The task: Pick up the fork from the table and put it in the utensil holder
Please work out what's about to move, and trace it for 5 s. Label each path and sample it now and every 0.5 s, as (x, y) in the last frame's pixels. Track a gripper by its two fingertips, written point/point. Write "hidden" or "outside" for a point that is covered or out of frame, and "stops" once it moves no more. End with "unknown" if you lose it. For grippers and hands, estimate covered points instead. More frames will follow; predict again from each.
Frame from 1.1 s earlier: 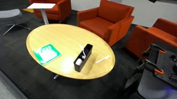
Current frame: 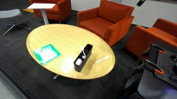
gripper: (139, 4)/(138, 5) (122, 19)/(122, 24) (121, 20)/(120, 26) (117, 26)/(118, 33) (111, 37)/(113, 45) (109, 48)/(110, 55) (109, 50)/(110, 57) (107, 51)/(110, 58) (104, 53)/(109, 60) (103, 54)/(108, 61) (102, 56)/(106, 61)

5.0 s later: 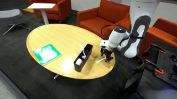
white plastic fork: (103, 59) (102, 59) (102, 54) (102, 42) (102, 37) hidden hidden hidden hidden hidden (88, 47)
gripper: (102, 56)/(106, 61) (102, 58)/(103, 59) (103, 53)/(103, 53) (103, 40)/(104, 41) (104, 34)/(104, 35) (100, 33)/(101, 34) (95, 37)/(95, 38) (93, 40)/(94, 40) (89, 45)/(91, 46) (86, 40)/(93, 43) (87, 31)/(95, 36)

